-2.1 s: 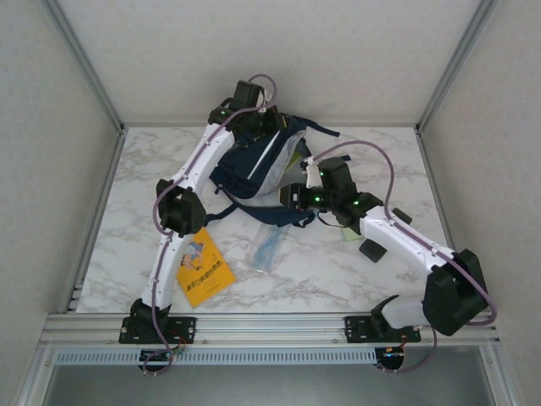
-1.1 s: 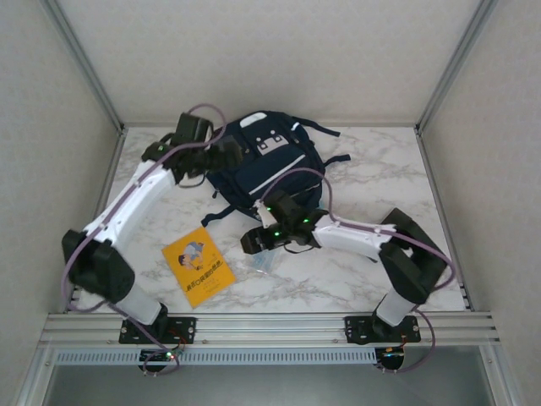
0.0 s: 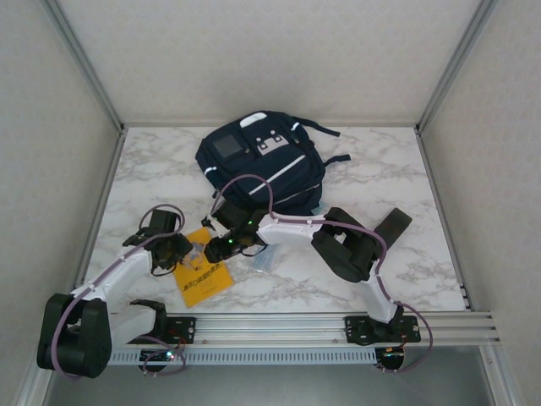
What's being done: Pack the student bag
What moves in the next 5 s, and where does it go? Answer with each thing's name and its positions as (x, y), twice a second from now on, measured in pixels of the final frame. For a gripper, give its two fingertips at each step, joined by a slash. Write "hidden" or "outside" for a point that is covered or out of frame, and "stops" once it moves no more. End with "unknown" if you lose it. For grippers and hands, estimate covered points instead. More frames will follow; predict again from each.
yellow book: (200, 266) (193, 266) (196, 262) (227, 235) (233, 228) (240, 221) (241, 202) (240, 179) (238, 156) (295, 150) (357, 160)
robot's left gripper: (169, 258)/(180, 249) (169, 253)/(178, 244) (170, 249)/(186, 233) (189, 223)/(209, 207) (209, 221)/(226, 208) (229, 215)/(230, 214) (210, 173)/(212, 171) (220, 152)/(222, 150) (222, 155)/(223, 152) (223, 163)/(243, 146) (270, 167)/(294, 172)
robot's right gripper: (209, 258)/(218, 253) (205, 258)/(212, 256) (210, 251)/(210, 251) (241, 227)/(241, 227) (260, 215)/(260, 215) (262, 216)/(263, 216) (263, 192)/(282, 205) (234, 179)/(245, 198) (241, 173)/(241, 175) (287, 168)/(289, 170) (355, 185)/(357, 186)

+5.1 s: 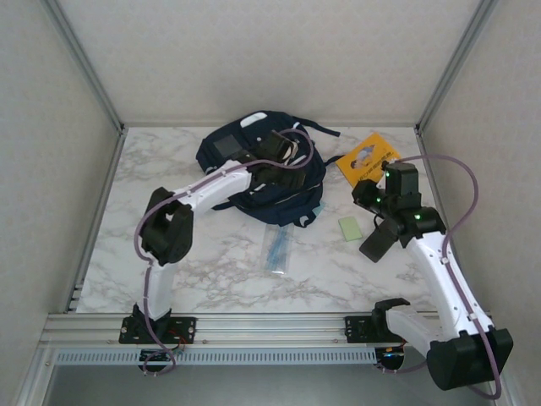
yellow book: (369, 162) (368, 174) (365, 173) (331, 162) (289, 158) (277, 159) (278, 160) hidden hidden hidden hidden
robot's left gripper: (272, 170)/(294, 177) (271, 181)/(285, 189) (280, 176)/(280, 176) (266, 142)/(266, 142) (266, 137)/(266, 137) (266, 137)/(266, 137) (265, 136)/(265, 136) (236, 152)/(258, 147) (195, 175)/(211, 161) (210, 172)/(212, 170) (210, 170)/(210, 170)
robot's right gripper: (359, 188)/(361, 190) (360, 200)/(362, 201) (357, 197)/(359, 199) (325, 183)/(327, 184) (277, 171)/(278, 173) (262, 160)/(273, 172) (280, 165)/(300, 180) (317, 178)/(345, 187) (270, 193)/(294, 198) (244, 199)/(260, 201) (218, 198)/(232, 200)

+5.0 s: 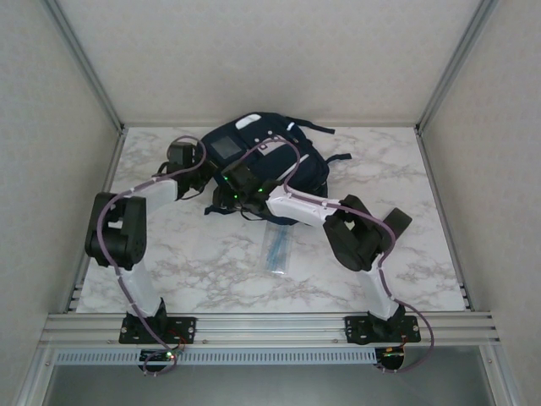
navy backpack: (263, 166) (259, 164) (255, 164) (255, 163) (255, 163) (257, 162) (260, 161) (264, 160) (266, 159) (262, 159) (252, 162)
robot's left gripper: (210, 170)/(210, 170) (205, 175)/(205, 174) (199, 174)/(199, 174) (198, 173)/(198, 173) (200, 174)/(200, 174) (204, 173)/(204, 173) (207, 173)/(207, 173) (207, 176)/(207, 176) (213, 182)/(213, 182) (205, 177)/(205, 177) (196, 191)/(207, 171)
robot's right gripper: (218, 197)/(232, 200) (217, 198)/(230, 199) (225, 199)/(225, 199) (248, 206)/(248, 206) (210, 198)/(218, 199) (214, 193)/(229, 195) (221, 188)/(236, 188) (234, 193)/(234, 193) (251, 208)/(251, 208) (282, 211)/(282, 211) (248, 203)/(248, 203)

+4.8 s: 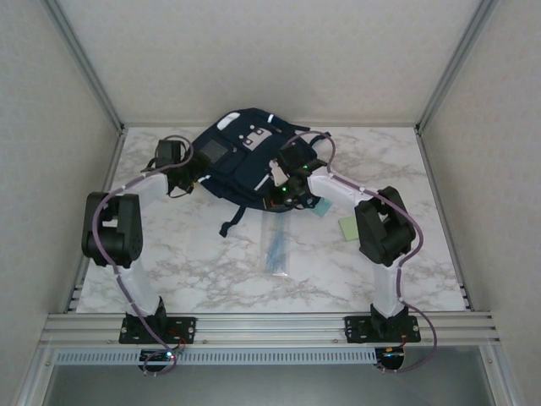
navy backpack: (255, 161) (248, 164) (241, 167) (239, 168) (243, 166) (246, 166) (244, 169) (240, 170) (237, 172) (233, 173) (230, 178)
clear pouch of blue pens: (276, 244) (269, 248) (262, 253) (258, 256) stops
robot's left gripper: (193, 181)/(205, 164) (216, 202)/(225, 186) (214, 194)/(214, 194) (206, 192)/(206, 192) (187, 169)/(206, 150) (196, 210)/(209, 187) (201, 202)/(202, 201) (187, 200)/(188, 198) (187, 201)/(188, 200) (177, 201)/(178, 200) (156, 205)/(176, 182)
robot's right gripper: (268, 206)/(268, 206) (235, 206)/(235, 206) (261, 218)/(261, 218) (282, 214)/(282, 214) (243, 213)/(243, 213) (218, 210)/(218, 210) (248, 226)/(248, 226) (285, 202)/(285, 202) (287, 199)/(288, 199) (297, 195)/(308, 194) (274, 182)/(286, 181)

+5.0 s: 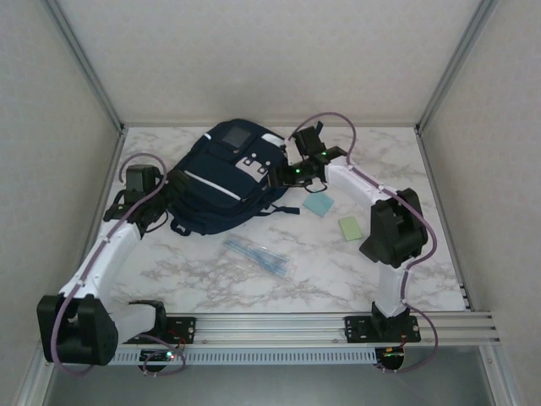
robot's left gripper: (156, 205)/(176, 182) (188, 208)/(208, 189) (190, 211)/(211, 193) (186, 203)/(207, 186) (195, 187)/(219, 175) (240, 192)/(260, 190) (241, 198)/(251, 199) (245, 203)/(248, 204) (237, 205)/(237, 205) (226, 206)/(236, 206) (247, 201)/(254, 202)
robot's right gripper: (273, 182)/(285, 181) (260, 174)/(272, 174) (255, 185)/(267, 185) (238, 202)/(247, 203) (286, 176)/(303, 181) (280, 182)/(287, 187) (282, 183)/(282, 183) stops

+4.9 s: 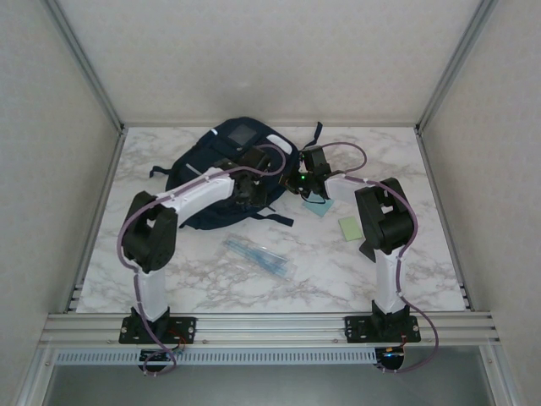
navy backpack: (230, 173) (230, 173) (229, 172) (229, 171) (227, 171) (228, 171) (231, 171) (238, 173) (243, 174) stops
robot's left gripper: (247, 198)/(255, 199) (241, 199)/(251, 202) (238, 201)/(248, 205) (241, 202)/(241, 202) (234, 202)/(234, 202) (225, 204)/(225, 204) (221, 207)/(221, 207) (239, 199)/(239, 199) (256, 191)/(256, 191) (241, 203)/(253, 206) (243, 212)/(253, 214)
robot's right gripper: (283, 182)/(283, 182) (282, 182)/(283, 182) (281, 182)/(282, 182) (281, 182)/(282, 182) (280, 182)/(281, 183) (282, 180)/(282, 180) (286, 178)/(287, 178) (310, 159)/(319, 167) (277, 173)/(284, 180) (268, 191)/(275, 199) (269, 195)/(270, 197)

